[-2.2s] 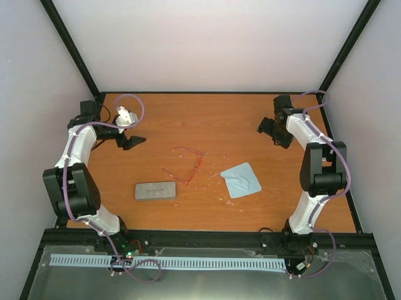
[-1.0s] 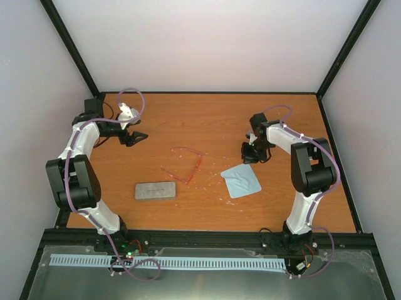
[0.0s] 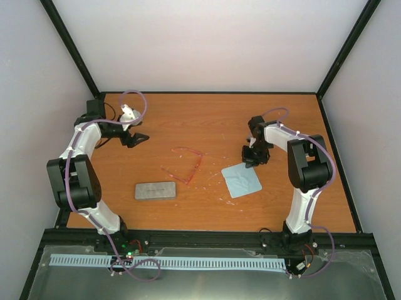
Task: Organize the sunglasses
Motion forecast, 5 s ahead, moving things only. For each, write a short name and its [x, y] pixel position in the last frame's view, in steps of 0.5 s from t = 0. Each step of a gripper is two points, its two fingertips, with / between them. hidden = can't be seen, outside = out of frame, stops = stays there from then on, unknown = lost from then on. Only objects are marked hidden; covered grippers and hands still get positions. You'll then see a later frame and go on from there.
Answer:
light blue cleaning cloth: [242, 180] [246, 176] [250, 172] stops
grey glasses case with green lining: [155, 191] [155, 191] [155, 191] [155, 191] [155, 191] [155, 191] [155, 191] [155, 191] [156, 189] [158, 184] [168, 162]
robot's left gripper: [142, 123]/[149, 138] [147, 129]/[151, 150] [147, 169]/[141, 192] [148, 182]/[144, 203] [148, 178]/[148, 199] [147, 183]/[147, 203] [146, 182]/[147, 199] [148, 173]/[150, 194] [147, 181]/[148, 201] [147, 181]/[148, 196] [152, 160]/[152, 176]
robot's right gripper: [247, 167]/[247, 167] [252, 157]/[261, 159] [247, 130]/[262, 134] [245, 135]/[259, 139] [244, 137]/[258, 140] [245, 138]/[258, 142] [246, 138]/[257, 141] [241, 126]/[252, 129] [240, 127]/[251, 130] [241, 129]/[250, 131] [219, 116]/[226, 120]

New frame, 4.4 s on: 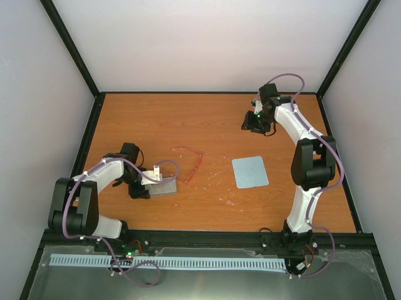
grey glasses case with green lining: [157, 187] [166, 165] [176, 143] [182, 131] [182, 130] [182, 129] [183, 123] [189, 112] [195, 112] [199, 112] [201, 112]
robot's left gripper: [147, 183]/[148, 197] [150, 165]/[151, 182] [167, 132]/[168, 147] [177, 118]/[179, 127] [177, 115]/[176, 128] [178, 115]/[174, 132] [179, 119]/[177, 134] [186, 115]/[183, 127] [194, 117]/[189, 130] [198, 117]/[193, 128] [200, 118]/[196, 129]
robot's right gripper: [242, 128]/[250, 131] [224, 118]/[231, 122] [200, 121]/[203, 129] [197, 122]/[200, 131] [196, 120]/[200, 128] [207, 114]/[215, 117] [210, 127]/[227, 120] [204, 129]/[214, 113] [201, 120]/[205, 104] [201, 123]/[202, 108] [200, 118]/[201, 108]

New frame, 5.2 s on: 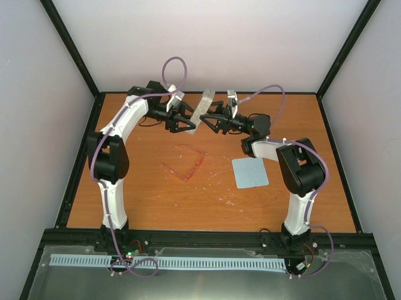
grey glasses case with green lining: [201, 111] [204, 111] [206, 109] [205, 108] [206, 111] [207, 114] [210, 107] [207, 104] [204, 101] [202, 99] [210, 104]
robot's left gripper: [200, 117]/[196, 128] [193, 109]/[193, 125] [193, 100]/[194, 112] [197, 105]/[197, 118] [199, 105]/[199, 117] [192, 101]/[194, 112] [182, 94]/[186, 108] [186, 100]/[187, 111] [192, 102]/[193, 107] [192, 101]/[193, 103] [196, 97]/[196, 99]
robot's right gripper: [200, 117]/[200, 107] [203, 117]/[205, 107] [204, 112]/[209, 103] [203, 111]/[209, 103] [204, 115]/[209, 106] [208, 120]/[213, 112] [211, 115]/[216, 107] [209, 107]/[212, 100] [206, 108]/[209, 101] [205, 108]/[208, 101] [238, 111]/[257, 107]

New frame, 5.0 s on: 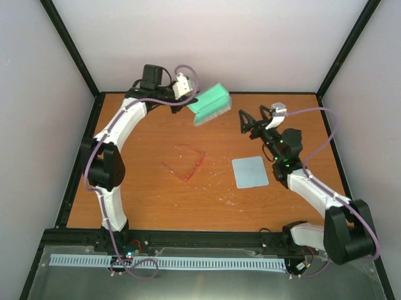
grey glasses case with green lining: [211, 104] [219, 134] [218, 135] [217, 135] [217, 135] [217, 129] [217, 126] [217, 127] [217, 129] [217, 133] [217, 134]
robot's left gripper: [197, 98]/[197, 100] [210, 122]/[210, 125] [208, 124]/[208, 127] [209, 122]/[209, 128] [209, 114]/[211, 130] [214, 89]/[221, 103] [211, 106]/[216, 115] [195, 95]/[201, 101] [194, 102]/[200, 108] [194, 104]/[200, 110] [197, 101]/[204, 109]
robot's right gripper: [240, 111]/[260, 106] [245, 123]/[267, 119] [247, 126]/[269, 122] [247, 128]/[269, 124] [255, 126]/[278, 126] [264, 127]/[275, 128] [248, 127]/[250, 128] [213, 127]/[213, 127] [212, 133]/[212, 133] [212, 141]/[212, 141] [214, 136]/[218, 136]

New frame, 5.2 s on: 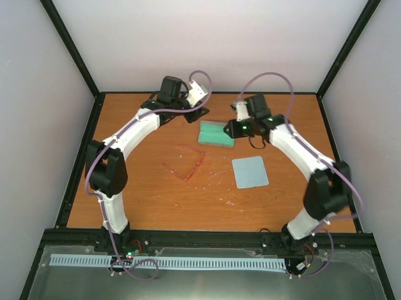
robot's left gripper: [204, 105]/[209, 112] [225, 139]/[228, 146] [226, 141]/[230, 148] [226, 143]/[230, 149] [226, 144]/[230, 151] [228, 145]/[232, 151] [233, 154]/[236, 161] [233, 154]/[236, 161] [235, 157]/[237, 162] [238, 161]/[238, 161] [237, 156]/[237, 156]
robot's right gripper: [225, 130]/[229, 130] [253, 161]/[259, 162] [256, 160]/[262, 160] [256, 156]/[262, 157] [259, 158]/[261, 158] [261, 161]/[261, 161] [262, 159]/[262, 159] [262, 156]/[262, 156] stops

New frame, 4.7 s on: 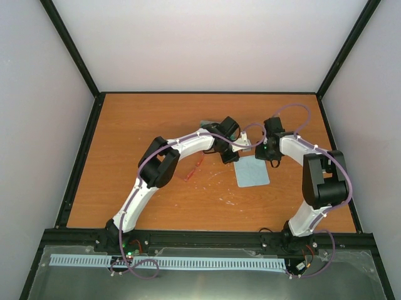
robot's left gripper: [237, 161]/[237, 161] [237, 154]/[237, 154] [237, 153]/[237, 153] [237, 158]/[237, 158] [237, 162]/[237, 162] [238, 164]/[238, 165] [237, 168]/[238, 169] [234, 167]/[235, 172] [230, 155]/[231, 157] stops
robot's right gripper: [262, 156]/[262, 156] [261, 153]/[262, 153] [260, 156]/[261, 156] [262, 159]/[262, 159] [263, 166]/[263, 166] [264, 171]/[264, 171] [263, 174]/[263, 174] [262, 174]/[264, 175] [261, 157]/[265, 158] [251, 159]/[251, 159] [240, 167]/[240, 167]

